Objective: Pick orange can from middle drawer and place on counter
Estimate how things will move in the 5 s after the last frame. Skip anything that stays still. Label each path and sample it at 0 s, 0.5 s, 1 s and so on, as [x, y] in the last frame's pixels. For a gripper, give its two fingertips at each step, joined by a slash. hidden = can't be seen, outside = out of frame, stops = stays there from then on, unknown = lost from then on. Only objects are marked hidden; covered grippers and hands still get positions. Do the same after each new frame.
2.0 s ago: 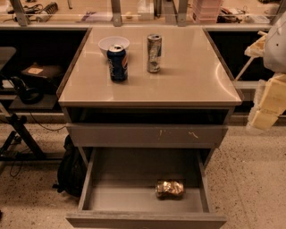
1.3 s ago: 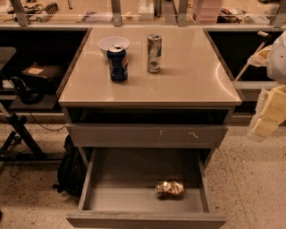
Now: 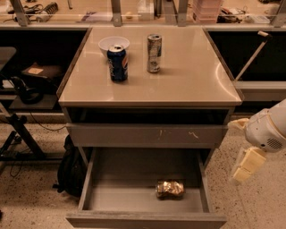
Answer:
robot gripper with yellow fingers: [228, 124]/[234, 182] [214, 133]/[224, 193] [181, 151]/[188, 214] [153, 168]/[152, 227] [153, 173]/[151, 227] [176, 153]/[168, 205] [184, 147]/[173, 197] [181, 152]/[168, 200] [177, 157]/[162, 202] [180, 155]/[162, 195] [182, 152]/[161, 188]

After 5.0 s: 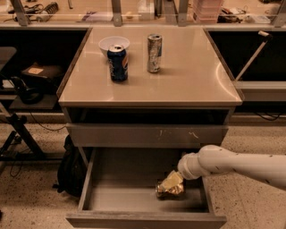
crumpled orange can: [170, 189] [170, 189] [170, 189] [170, 189] [170, 189] [170, 189] [170, 189] [170, 189] [170, 189] [168, 189] [164, 188]
robot gripper with yellow fingers: [182, 152]/[161, 188] [182, 154]/[161, 191] [179, 165]/[160, 203] [175, 172]/[158, 210] [173, 166]/[156, 204] [173, 163]/[156, 200] [177, 166]/[162, 203] [178, 168]/[162, 204] [178, 171]/[161, 206] [173, 174]/[158, 205] [166, 182]/[160, 199]

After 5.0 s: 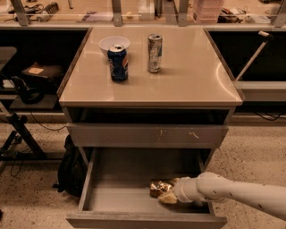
crumpled orange can: [164, 188] [167, 187] [170, 186] [181, 171] [187, 158] [190, 151] [200, 125] [206, 97] [203, 78] [194, 62] [185, 46]
robot gripper with yellow fingers: [166, 182]/[160, 199] [169, 181]/[163, 197] [172, 180]/[166, 195] [184, 164]/[178, 181] [191, 150]/[185, 169] [194, 142]/[188, 162] [205, 115]/[197, 137] [213, 87]/[203, 112] [210, 67]/[201, 92] [201, 52]/[193, 75] [192, 36]/[185, 58]

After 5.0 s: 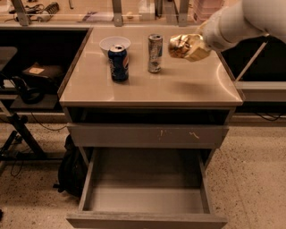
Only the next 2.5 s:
crumpled orange can: [185, 46] [184, 57] [183, 68] [183, 75] stops
robot gripper with yellow fingers: [192, 36]/[185, 58] [190, 47]/[184, 68] [189, 59]/[182, 78] [188, 67]/[182, 86] stops

